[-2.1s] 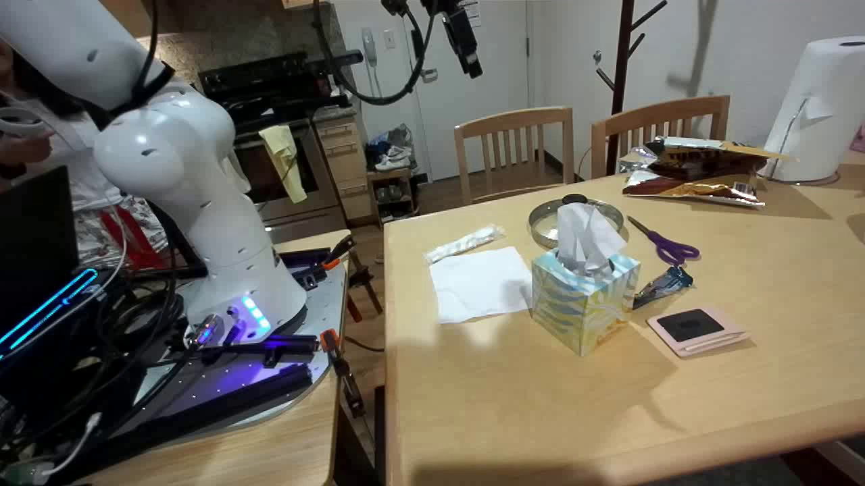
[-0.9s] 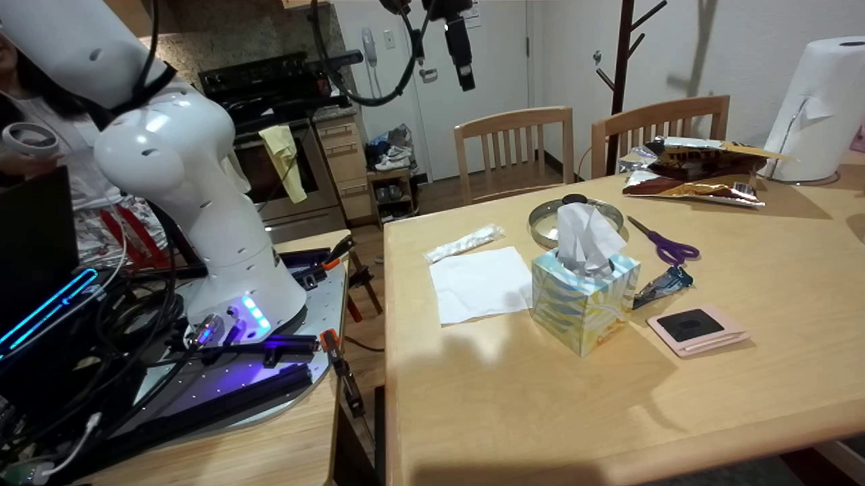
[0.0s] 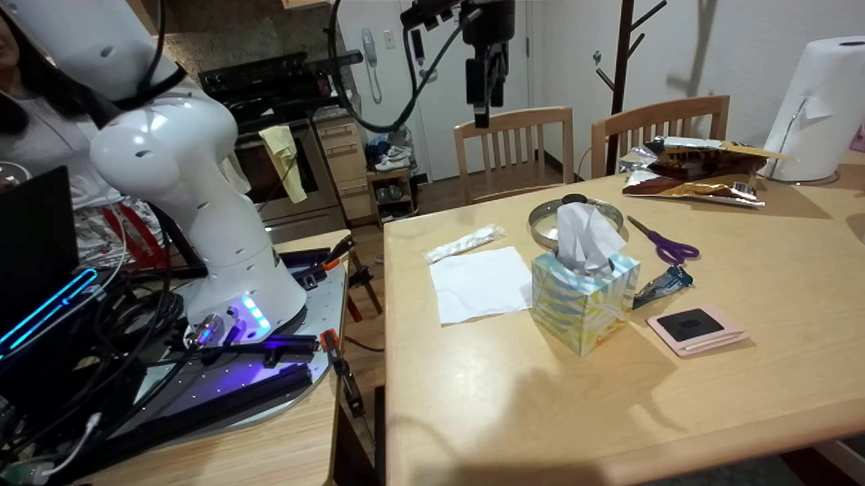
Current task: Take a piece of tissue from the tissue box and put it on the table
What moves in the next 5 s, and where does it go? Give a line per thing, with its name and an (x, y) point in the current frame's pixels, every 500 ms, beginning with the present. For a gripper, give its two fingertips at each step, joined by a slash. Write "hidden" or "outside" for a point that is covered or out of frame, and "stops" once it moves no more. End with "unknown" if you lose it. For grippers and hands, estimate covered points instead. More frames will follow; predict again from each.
gripper: (483, 128)/(497, 109) (485, 143)/(513, 123) (480, 165)/(515, 149) (491, 170)/(528, 152) (511, 148)/(553, 124) (515, 140)/(555, 116) (524, 147)/(564, 131) (531, 186)/(576, 171) (546, 221)/(590, 201) (551, 231)/(595, 209) (562, 236)/(585, 223)

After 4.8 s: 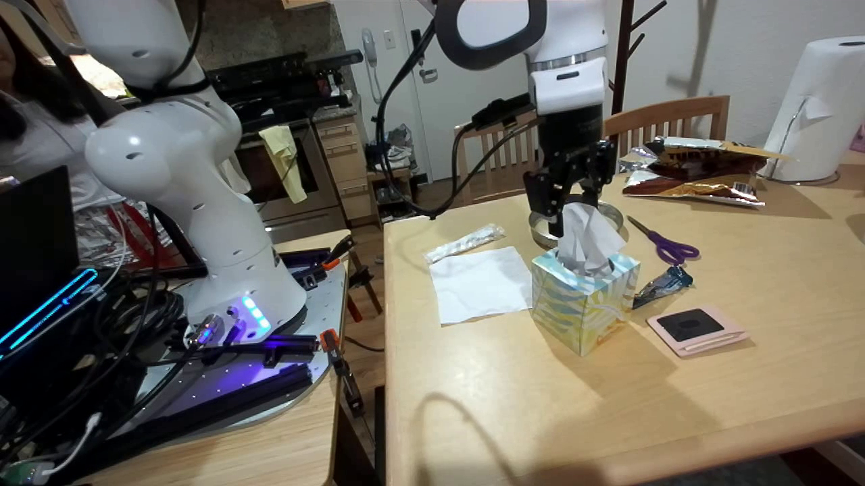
white tissue: (588, 240) (587, 240) (584, 237) (583, 217) (581, 186) (574, 154) (554, 134) (537, 131) (527, 157) (524, 193) (517, 219)
gripper: (557, 235)/(590, 217) (571, 235)/(581, 229) (585, 218)/(585, 218) (589, 184)/(589, 184) (580, 129)/(580, 128) (561, 84)/(561, 83) (533, 67)/(533, 67) (511, 83)/(512, 83) (514, 115)/(514, 115) (509, 154)/(510, 154) (511, 186)/(511, 186)

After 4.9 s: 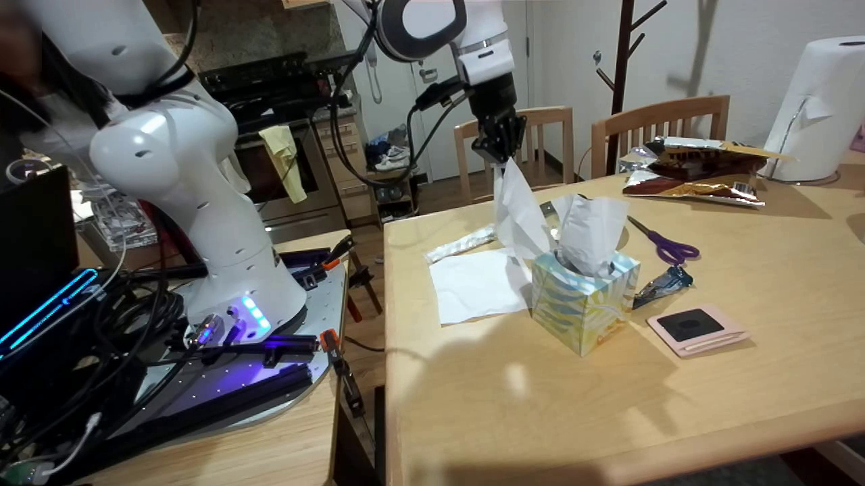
white tissue: (519, 216) (512, 227) (505, 237) (499, 244) (496, 243) (492, 242) (487, 241) (485, 237) (505, 220) (523, 204) (522, 208)
gripper: (510, 178)/(510, 178) (508, 199)/(508, 199) (494, 209)/(494, 209) (482, 220)/(482, 220) (469, 230)/(472, 228) (459, 233)/(477, 224) (450, 232)/(480, 218) (440, 233)/(474, 218) (482, 208)/(511, 181) (488, 201)/(517, 171) (486, 211)/(516, 181)

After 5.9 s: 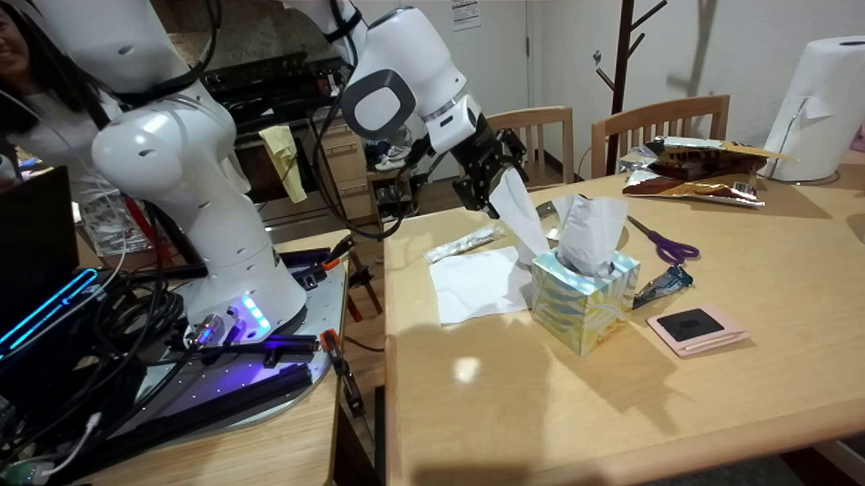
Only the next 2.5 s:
white tissue: (520, 216) (507, 233) (486, 249) (476, 242) (474, 238) (471, 234)
gripper: (496, 216)/(523, 183) (468, 242)/(500, 216) (431, 249)/(469, 232) (427, 233)/(464, 216) (429, 227)/(466, 210) (433, 222)/(465, 202)

